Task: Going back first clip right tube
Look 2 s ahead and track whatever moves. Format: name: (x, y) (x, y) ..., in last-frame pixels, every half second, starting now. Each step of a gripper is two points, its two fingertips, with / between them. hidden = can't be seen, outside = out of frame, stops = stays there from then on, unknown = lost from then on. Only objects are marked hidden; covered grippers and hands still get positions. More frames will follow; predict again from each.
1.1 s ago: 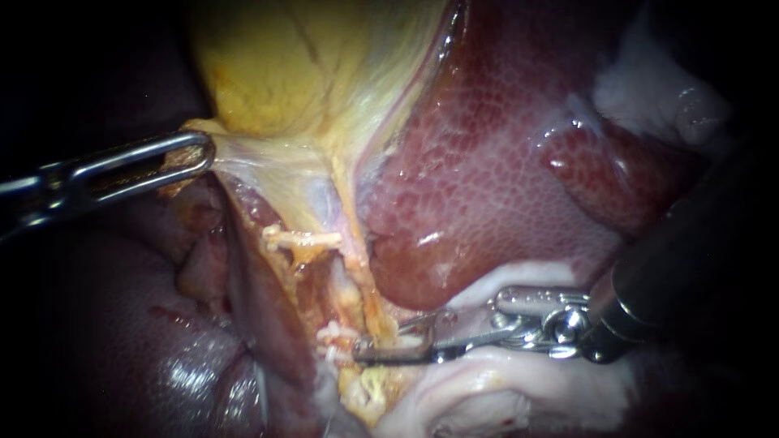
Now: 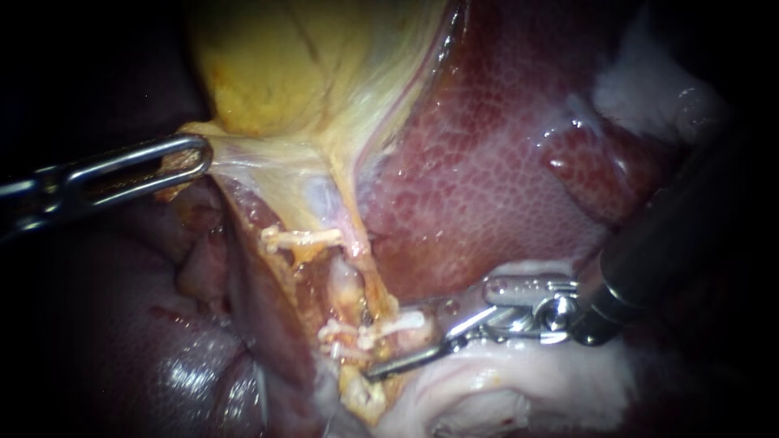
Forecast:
white surgical clip: (392, 326) (392, 326) (395, 328) (403, 334) (410, 335)
yellow gallbladder with ducts: (316, 108) (316, 108) (325, 112) (345, 119) (364, 124)
left gripper: (209, 150)/(206, 159) (209, 150)/(205, 160) (227, 164)/(222, 174) (282, 189)/(277, 201) (349, 204)/(344, 215)
right gripper: (394, 309)/(366, 375) (410, 279)/(399, 347) (440, 236)/(444, 309) (457, 222)/(463, 296) (466, 221)/(472, 296)

